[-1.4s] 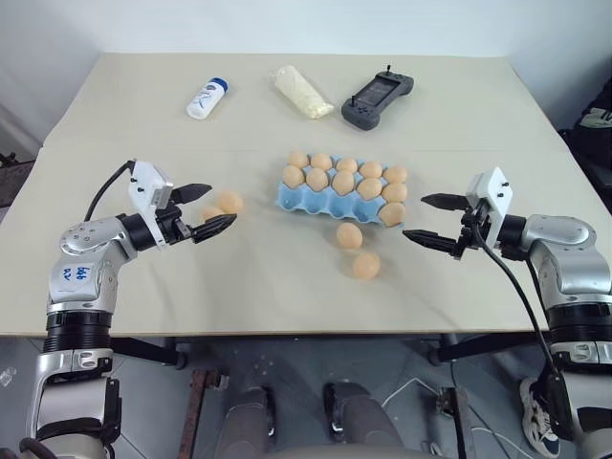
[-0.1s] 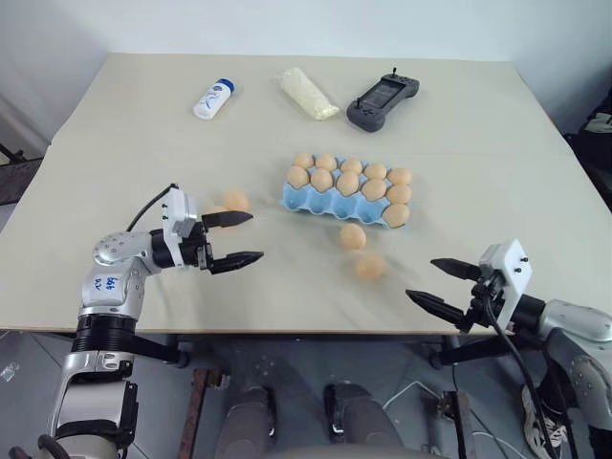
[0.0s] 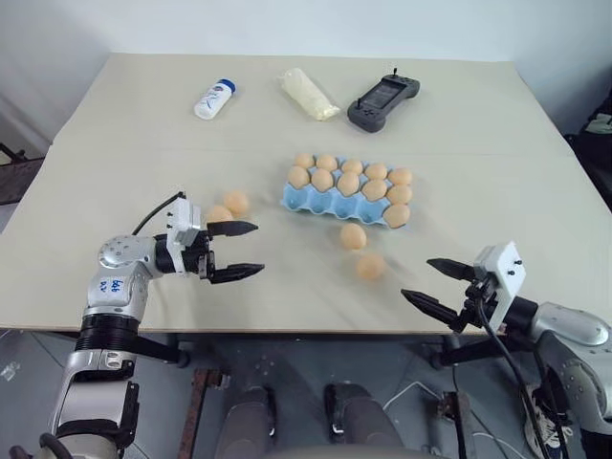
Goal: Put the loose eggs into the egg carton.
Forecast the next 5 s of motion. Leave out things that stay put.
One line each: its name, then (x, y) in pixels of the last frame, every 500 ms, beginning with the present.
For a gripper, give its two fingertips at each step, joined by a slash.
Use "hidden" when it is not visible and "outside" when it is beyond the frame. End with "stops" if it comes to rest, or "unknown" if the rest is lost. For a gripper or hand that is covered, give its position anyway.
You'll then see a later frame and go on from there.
brown egg: (370, 267) (371, 265) (372, 263) (376, 242) (370, 197) (370, 204) stops
left gripper: (258, 228)/(265, 266) (259, 231)/(265, 270) (260, 235)/(266, 275) (261, 235)/(266, 274) (264, 226)/(271, 266) (263, 221)/(271, 260) (263, 216)/(272, 257) (261, 210)/(273, 251) stops
right gripper: (427, 261)/(401, 291) (409, 258)/(385, 284) (391, 255)/(369, 277) (383, 234)/(361, 253) (378, 189)/(354, 208) (378, 180)/(352, 208) (394, 197)/(372, 229) (420, 245)/(405, 278) (390, 229)/(371, 260) (367, 225)/(343, 254) (360, 220)/(337, 242)

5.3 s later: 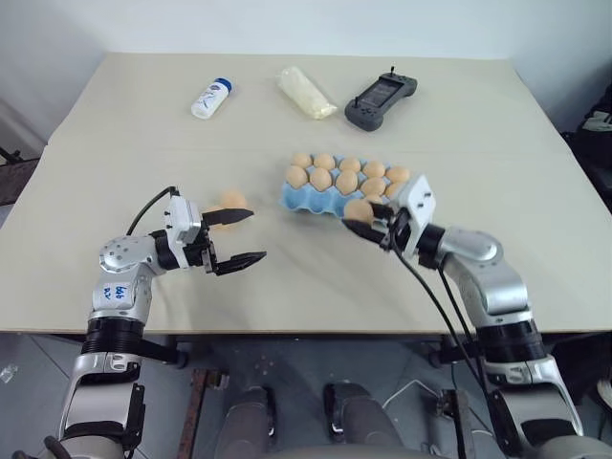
brown egg: (359, 212) (349, 205) (339, 202) (339, 202) (339, 202) (339, 202) (339, 202) (341, 202) stops
brown egg: (217, 218) (215, 218) (213, 218) (213, 218) (213, 218) (214, 217) (214, 216) (217, 207) (236, 199) (275, 200) (314, 201)
left gripper: (254, 212)/(267, 253) (253, 211)/(266, 252) (251, 209)/(265, 251) (200, 194)/(232, 221) (156, 196)/(202, 205) (175, 199)/(216, 209) (194, 202)/(230, 213) (205, 198)/(235, 208) (226, 186)/(255, 200) (267, 174)/(295, 194) (308, 162)/(334, 189)
right gripper: (366, 204)/(341, 221) (351, 181)/(327, 207) (345, 159)/(321, 193) (364, 182)/(351, 218) (377, 191)/(371, 227) (375, 190)/(370, 226) (372, 189)/(368, 224) (373, 191)/(369, 227) (379, 192)/(373, 228) (391, 193)/(383, 229) (403, 195)/(392, 230)

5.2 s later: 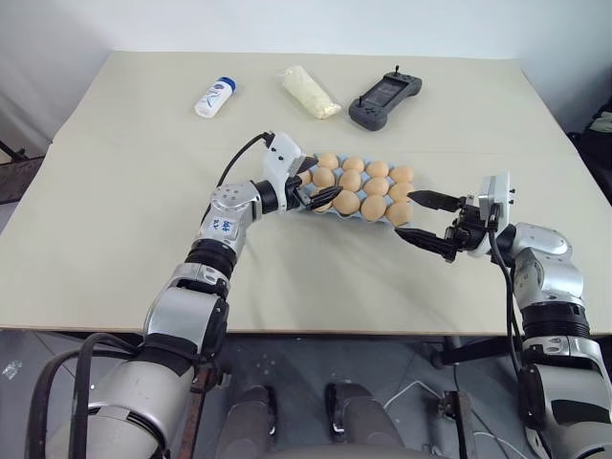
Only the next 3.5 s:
brown egg: hidden hidden (239, 200) (235, 200) (232, 195) (267, 183) (295, 171) (293, 192)
left gripper: (318, 160)/(343, 187) (236, 194)/(267, 216) (164, 237)/(201, 251) (211, 168)/(244, 185) (222, 187)/(251, 197) (256, 175)/(284, 188) (285, 160)/(312, 179) (270, 134)/(298, 156)
right gripper: (406, 194)/(395, 229) (400, 189)/(390, 225) (395, 187)/(386, 223) (390, 190)/(382, 225) (393, 198)/(384, 232) (396, 201)/(385, 235) (399, 203)/(386, 236) (398, 197)/(386, 231)

